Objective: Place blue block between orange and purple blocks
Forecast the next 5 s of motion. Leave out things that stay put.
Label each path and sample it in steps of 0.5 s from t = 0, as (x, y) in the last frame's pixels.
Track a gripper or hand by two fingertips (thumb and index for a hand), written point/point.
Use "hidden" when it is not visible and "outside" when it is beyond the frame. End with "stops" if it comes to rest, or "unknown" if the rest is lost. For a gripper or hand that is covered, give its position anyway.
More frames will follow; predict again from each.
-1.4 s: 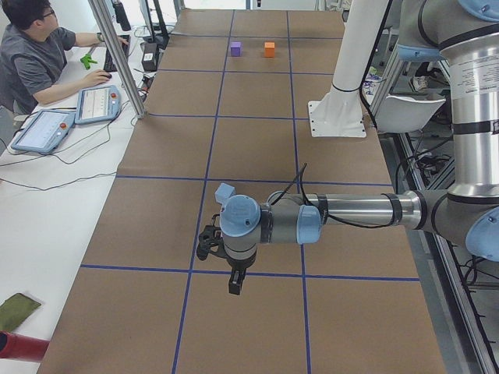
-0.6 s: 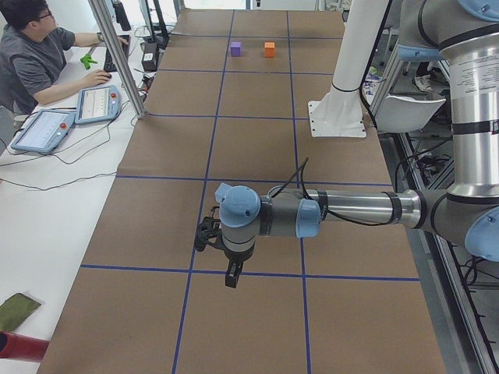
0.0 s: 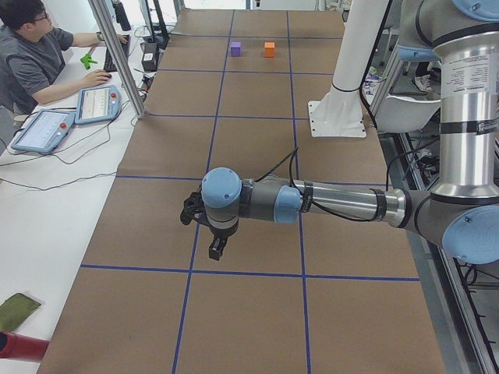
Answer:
light blue block: hidden hidden hidden (226, 194) (226, 193) (225, 192) (229, 170) (233, 141) (238, 118) (241, 115) (243, 112)
human hand on the left: (104, 72)/(111, 75) (104, 72)/(111, 75) (104, 72)/(111, 75) (104, 72)/(111, 75) (104, 72)/(111, 75) (104, 72)/(111, 75) (102, 71)/(110, 73) (99, 70)/(107, 72) (95, 68)/(103, 70) (87, 64)/(93, 68) (78, 61)/(83, 66)
human hand on the right: (120, 43)/(127, 41) (120, 43)/(127, 41) (119, 43)/(126, 41) (119, 43)/(126, 41) (119, 43)/(126, 41) (119, 43)/(126, 41) (116, 42)/(123, 41) (114, 42)/(120, 40) (108, 44)/(113, 43) (94, 55)/(93, 58) (79, 66)/(73, 73)
robot's left gripper: (219, 254)/(231, 228) (217, 226)/(230, 203) (219, 208)/(231, 188) (220, 204)/(231, 187) (224, 201)/(234, 185) (227, 200)/(234, 188) (226, 174)/(229, 164) (238, 132)/(239, 125) (247, 117)/(247, 109) (242, 114)/(244, 101) (220, 132)/(226, 119)

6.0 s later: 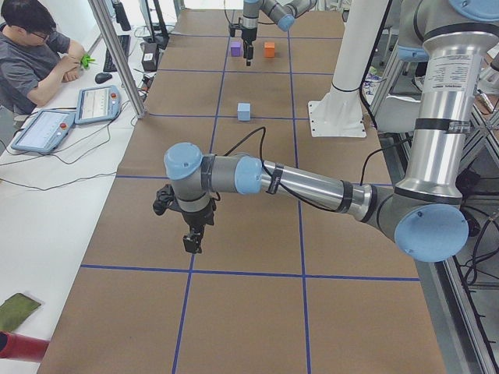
light blue block: (244, 111) (244, 111) (244, 111) (244, 111) (244, 111) (242, 101) (241, 82) (243, 55) (246, 45) (248, 41) (250, 48)
human hand on the left: (76, 60)/(80, 65) (76, 58)/(81, 63) (77, 55)/(82, 59) (72, 44)/(77, 48) (65, 31)/(71, 34) (64, 28)/(69, 31) (65, 32)/(70, 35) (62, 33)/(68, 36) (63, 33)/(70, 37) (67, 34)/(74, 39) (75, 40)/(83, 47)
human hand on the right: (76, 69)/(69, 77) (76, 69)/(68, 78) (75, 68)/(69, 78) (65, 51)/(59, 56) (54, 30)/(47, 27) (48, 21)/(41, 15) (48, 21)/(41, 15) (50, 20)/(45, 14) (56, 24)/(52, 19) (64, 32)/(63, 29) (81, 60)/(86, 68)
robot's left gripper: (199, 251)/(211, 226) (213, 291)/(226, 262) (222, 301)/(233, 270) (222, 300)/(232, 269) (221, 300)/(232, 269) (222, 299)/(232, 269) (224, 293)/(231, 262) (224, 287)/(230, 256) stops
robot's right gripper: (248, 66)/(245, 59) (253, 95)/(250, 85) (249, 113)/(246, 101) (247, 115)/(245, 104) (247, 115)/(246, 105) (246, 112)/(245, 105) (242, 83)/(241, 78) (245, 56)/(244, 51) (248, 41)/(247, 37) (249, 43)/(249, 39) (251, 47)/(251, 43)

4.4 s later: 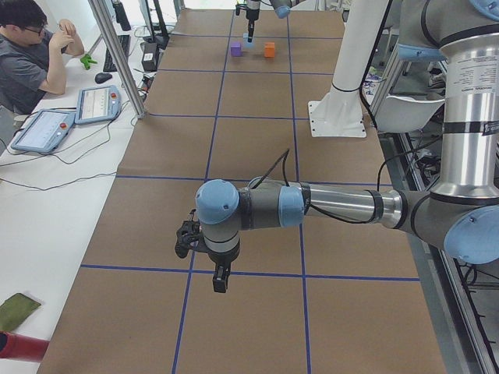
human hand on the left: (66, 33)/(73, 38) (74, 40)/(82, 46) (74, 38)/(81, 44) (72, 35)/(80, 41) (71, 32)/(78, 38) (58, 30)/(68, 30) (51, 31)/(60, 28) (46, 34)/(54, 29) (45, 34)/(51, 29) stops
human hand on the right: (62, 28)/(60, 23) (79, 57)/(83, 64) (79, 55)/(81, 63) (76, 49)/(75, 57) (73, 43)/(69, 52) (61, 31)/(56, 32) (57, 27)/(51, 22) (56, 25)/(51, 18) (56, 27)/(50, 20) (55, 30)/(48, 23) (54, 31)/(47, 23)
robot's right gripper: (249, 42)/(249, 38) (250, 47)/(251, 43) (252, 49)/(253, 43) (253, 44)/(252, 38) (251, 20)/(249, 13) (255, 4)/outside stops

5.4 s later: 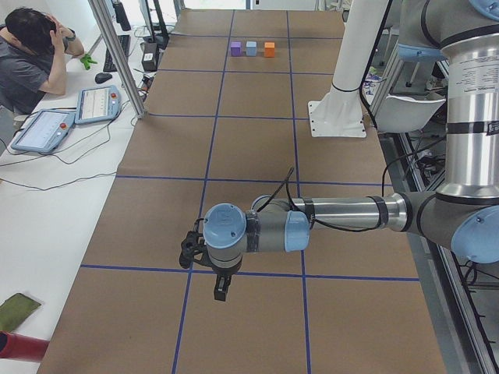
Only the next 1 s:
human hand on the left: (51, 32)/(55, 22) (41, 32)/(46, 22) (31, 32)/(37, 22)
human hand on the right: (53, 25)/(46, 16) (51, 20)/(44, 12) (50, 14)/(42, 7)

